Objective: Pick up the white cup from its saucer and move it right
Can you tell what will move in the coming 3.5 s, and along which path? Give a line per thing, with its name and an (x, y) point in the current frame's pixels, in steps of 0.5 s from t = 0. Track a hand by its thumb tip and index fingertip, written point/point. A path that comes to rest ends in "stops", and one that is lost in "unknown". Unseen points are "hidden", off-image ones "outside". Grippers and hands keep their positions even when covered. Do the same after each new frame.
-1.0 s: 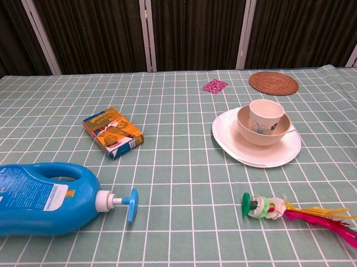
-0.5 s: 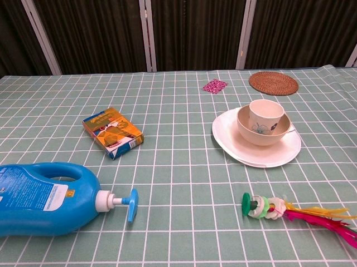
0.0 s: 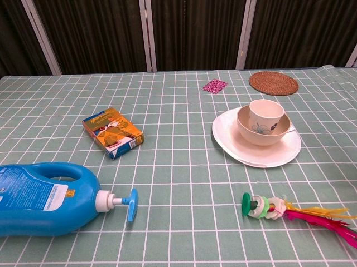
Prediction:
white cup with flower print: (264, 120) (264, 120) (264, 120) (267, 117) (285, 103) (347, 81) (355, 124) (355, 134)
five-fingered robot hand: outside (291, 117)/(285, 100) (280, 123)/(278, 111) (279, 119)/(279, 111) (281, 107)/(280, 101) outside outside outside

